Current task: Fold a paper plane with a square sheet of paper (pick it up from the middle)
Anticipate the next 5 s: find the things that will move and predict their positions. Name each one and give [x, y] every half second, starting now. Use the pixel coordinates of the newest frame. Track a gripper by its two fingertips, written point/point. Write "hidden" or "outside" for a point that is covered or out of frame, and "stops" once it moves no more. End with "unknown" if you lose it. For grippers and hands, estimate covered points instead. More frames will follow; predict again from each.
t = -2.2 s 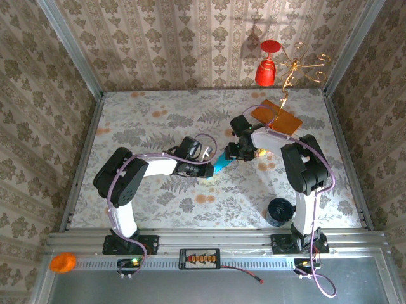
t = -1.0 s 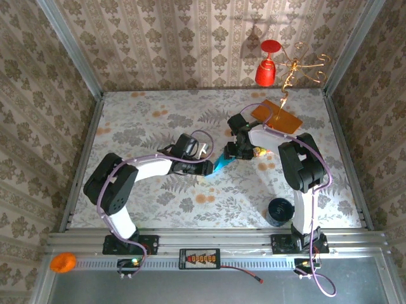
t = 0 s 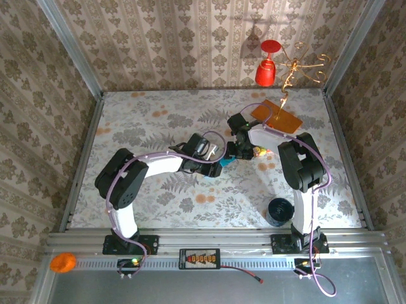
robot's right gripper: [230, 158]/[242, 158] [230, 158]/[242, 158] [230, 156]/[241, 157] [227, 154]/[237, 156] [219, 159]/[223, 160] [218, 161]/[221, 162] [218, 159]/[221, 160] [218, 158]/[221, 159] [220, 159]/[223, 160] stops

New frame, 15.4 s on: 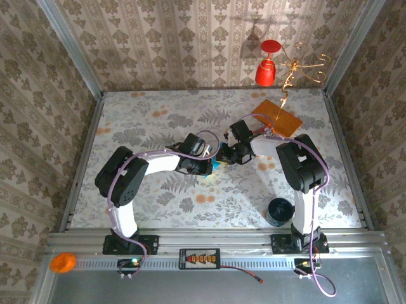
robot's right gripper: [218, 160]/[220, 160] [220, 152]/[222, 152] [223, 149]/[225, 150] [227, 151]/[228, 151] [228, 152]/[229, 152] [223, 153]/[224, 154] [222, 154]/[223, 155] [225, 150]/[227, 151] [229, 150]/[231, 151] [235, 141]/[236, 142] [224, 153]/[225, 153]

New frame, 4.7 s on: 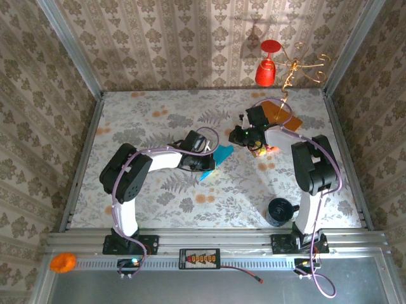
robot's right gripper: [230, 139]/[232, 140] [222, 157]/[222, 158] [219, 160]/[219, 160] [229, 150]/[229, 150] [236, 142]/[236, 142] [225, 148]/[225, 148] [219, 161]/[219, 161] stops

